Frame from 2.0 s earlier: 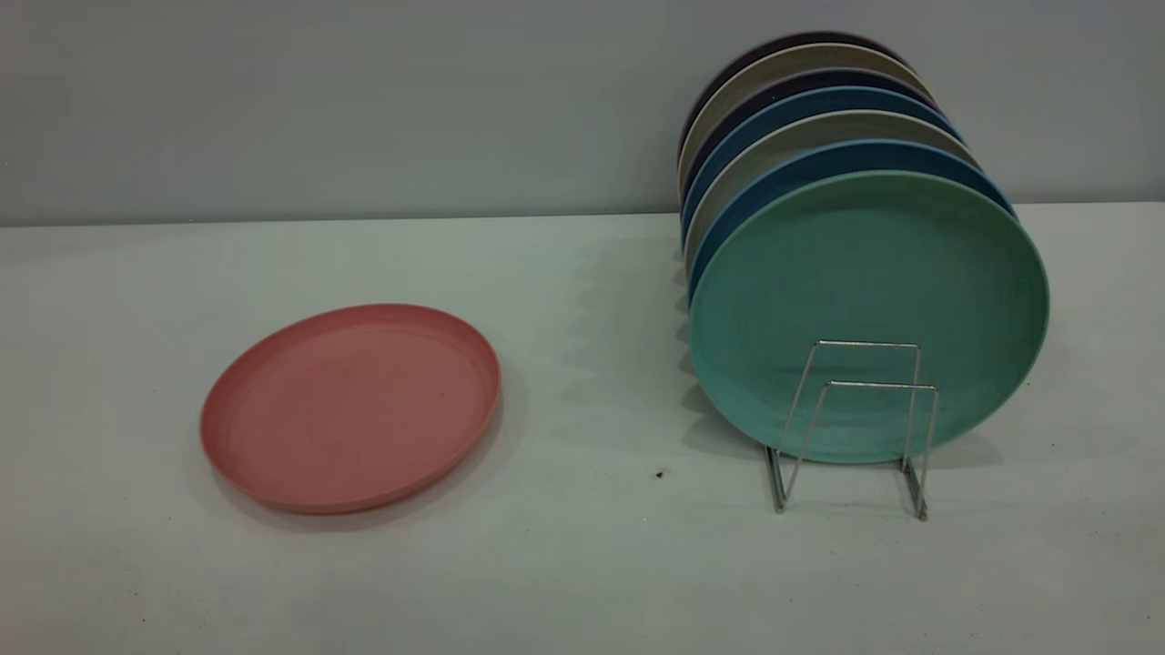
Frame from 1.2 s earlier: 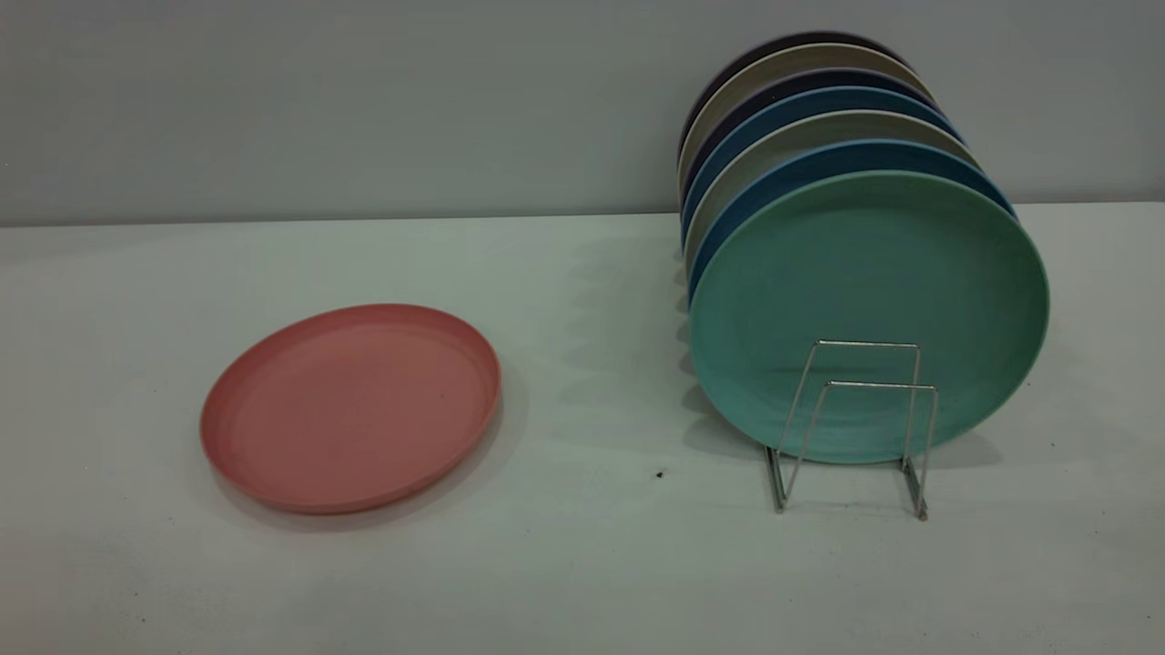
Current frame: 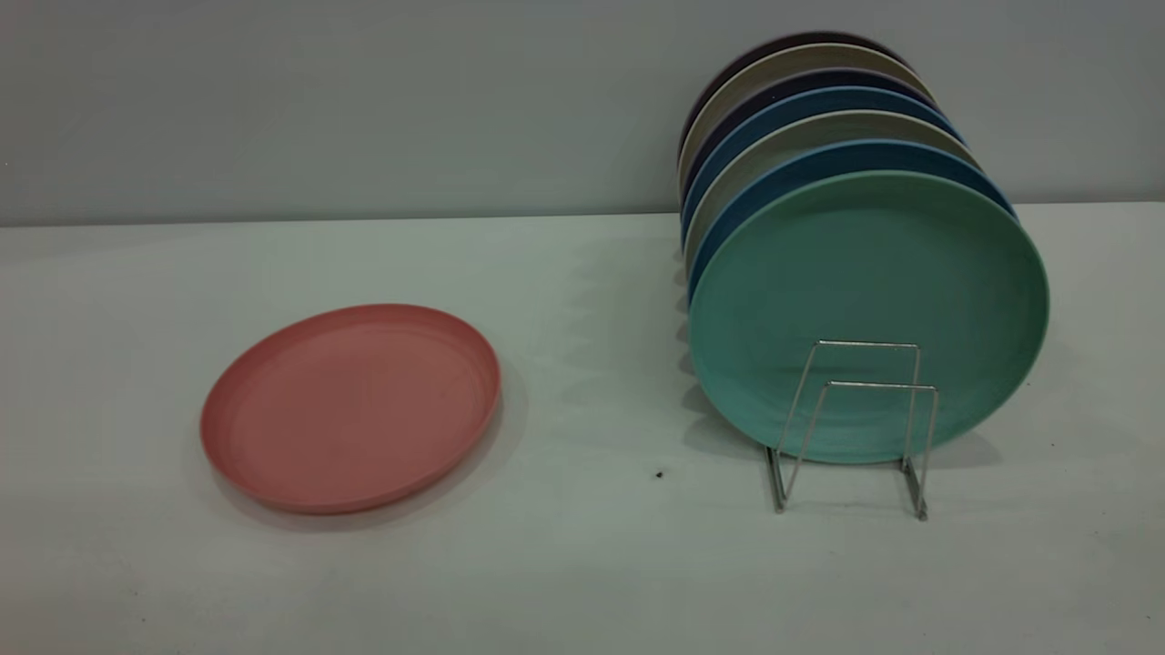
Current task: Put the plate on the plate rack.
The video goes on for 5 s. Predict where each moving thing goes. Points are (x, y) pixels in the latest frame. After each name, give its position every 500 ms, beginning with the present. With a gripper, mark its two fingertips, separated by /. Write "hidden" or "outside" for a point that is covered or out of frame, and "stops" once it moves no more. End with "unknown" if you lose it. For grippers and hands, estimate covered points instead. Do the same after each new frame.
pink plate: (351, 408) (351, 408) (351, 408) (351, 408) (351, 408) (351, 408) (351, 408) (355, 408) (357, 394) (343, 360) (349, 341)
robot's left gripper: outside outside outside/(8, 225) (26, 316)/(95, 307) (157, 355)/(207, 337) (208, 394)/(251, 376) (205, 409)/(244, 395) (230, 422)/(267, 410) (251, 420)/(254, 419) (232, 323)/(234, 322) (243, 272)/(244, 272)
robot's right gripper: outside outside outside outside outside outside outside outside outside outside (1074, 89)/(1130, 79)

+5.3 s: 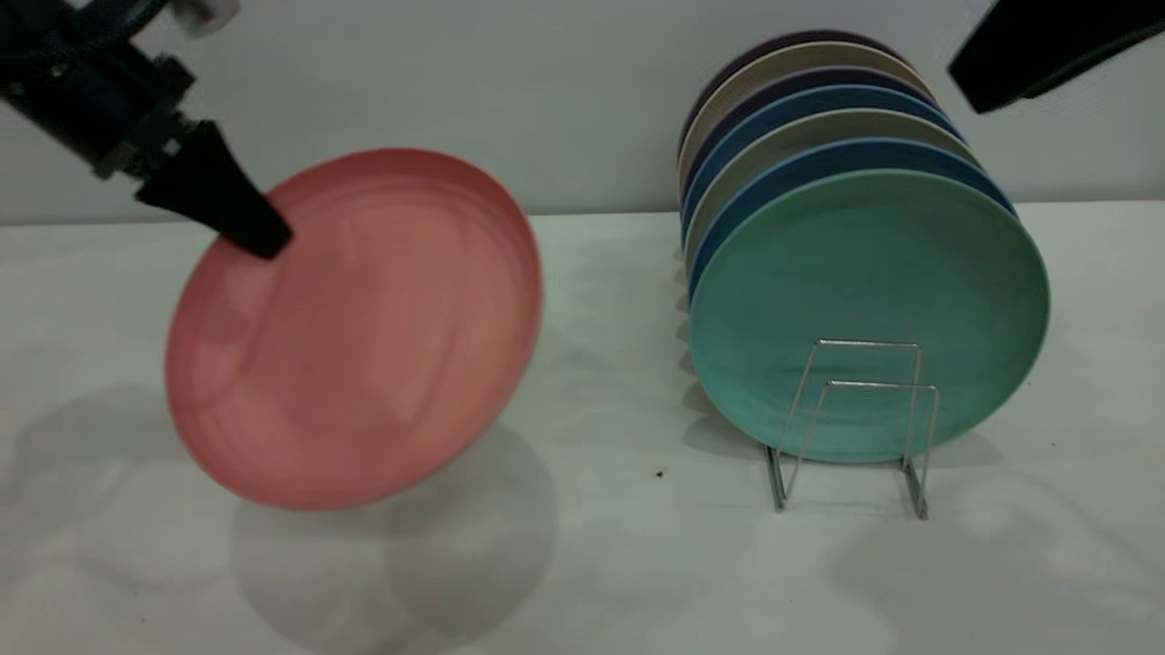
pink plate: (353, 329) (414, 398) (469, 449) (507, 432) (519, 423) (550, 400) (575, 392) (586, 404) (633, 435) (701, 393) (804, 318)
robot's left gripper: (275, 244)/(275, 245) (363, 295)/(363, 296) (426, 307)/(426, 308) (456, 290)/(456, 291) (469, 277)/(469, 278) (498, 257)/(498, 258) (501, 255)/(501, 256) (497, 261)/(498, 264) (447, 291)/(456, 318) (357, 326)/(371, 359) (341, 311)/(359, 343)
robot's right gripper: (976, 87)/(1017, 77) (844, 104)/(874, 103) (724, 196)/(750, 189) (687, 293)/(724, 274) (661, 292)/(699, 274) (637, 342)/(674, 323) (648, 320)/(659, 314) (656, 326)/(665, 321) (684, 354)/(691, 349) (738, 309)/(744, 302) (834, 216)/(839, 207)

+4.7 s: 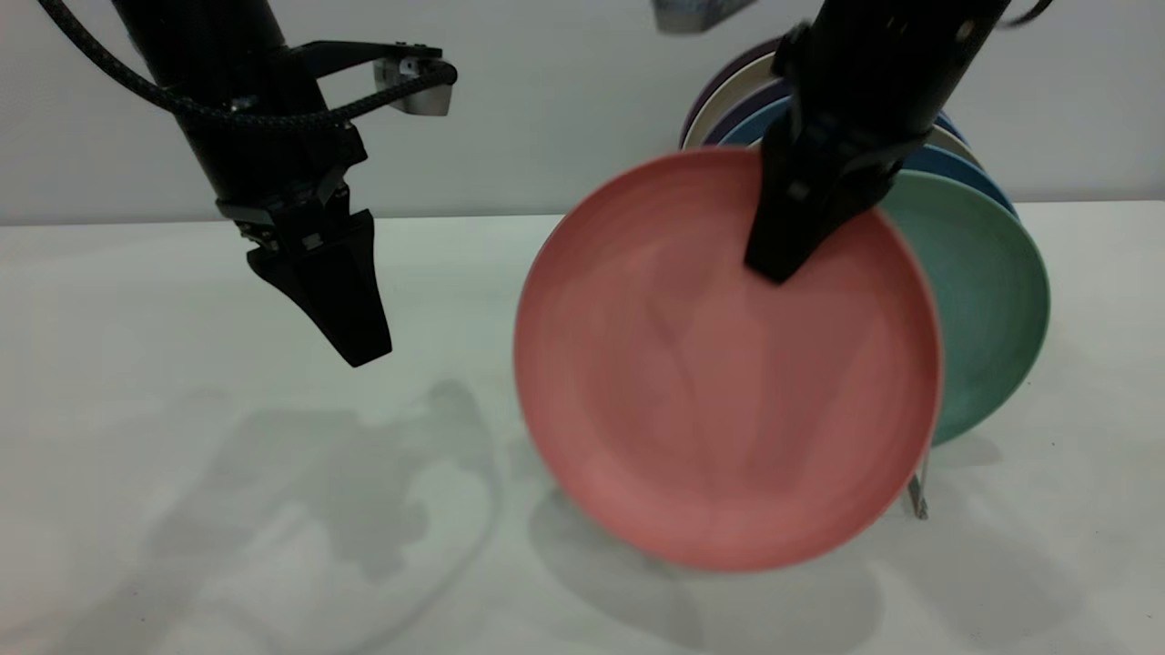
pink plate: (728, 358) (828, 300) (856, 258) (887, 200) (897, 183) (897, 208) (895, 247) (885, 267) (868, 269) (853, 280) (849, 354)
robot's left gripper: (355, 325)/(369, 358) (337, 304)/(357, 336) (341, 297)/(363, 329) (338, 297)/(359, 330) (335, 298)/(355, 331) stops
robot's right gripper: (769, 265)/(775, 257) (857, 211)/(861, 201) (856, 159)/(858, 144) (898, 90)/(900, 74) (900, 79)/(902, 63) (897, 97)/(900, 81) (888, 157)/(889, 142) (880, 170)/(882, 155) (869, 178)/(871, 163) (852, 186)/(856, 169) (844, 202)/(851, 172)

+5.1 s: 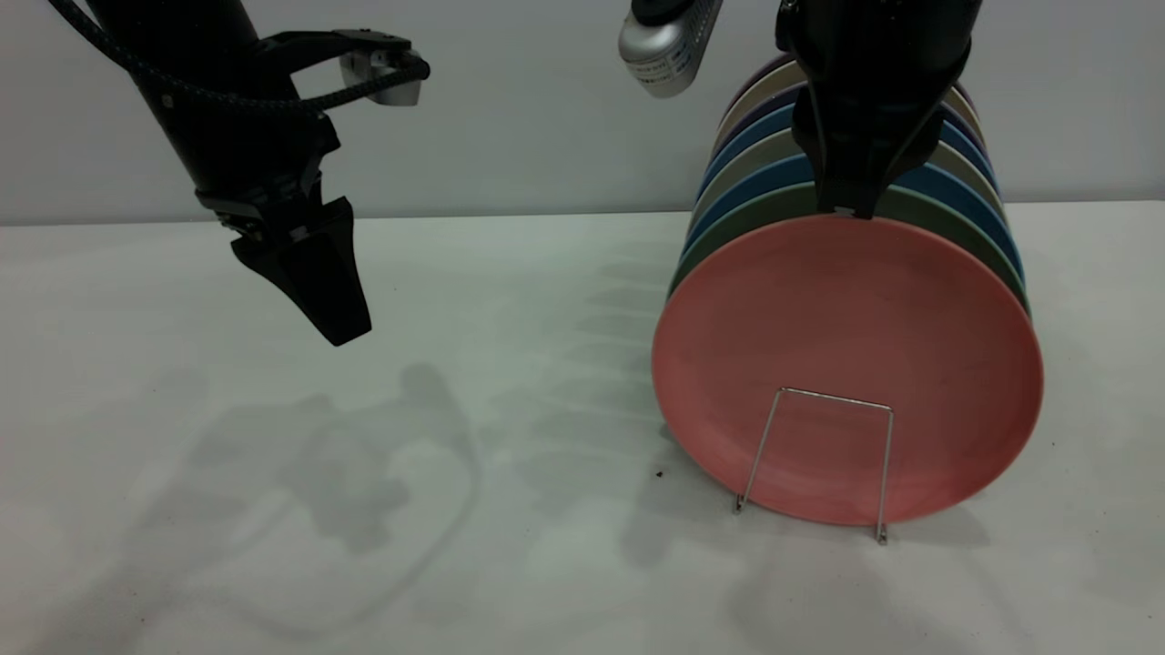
robot's left gripper: (331, 303)/(351, 336) (330, 296)/(350, 329) (259, 166)/(290, 182) outside outside outside outside outside outside outside outside
robot's right gripper: (844, 203)/(851, 172) (855, 198)/(867, 165) (847, 133)/(868, 102) outside outside outside outside outside outside outside outside

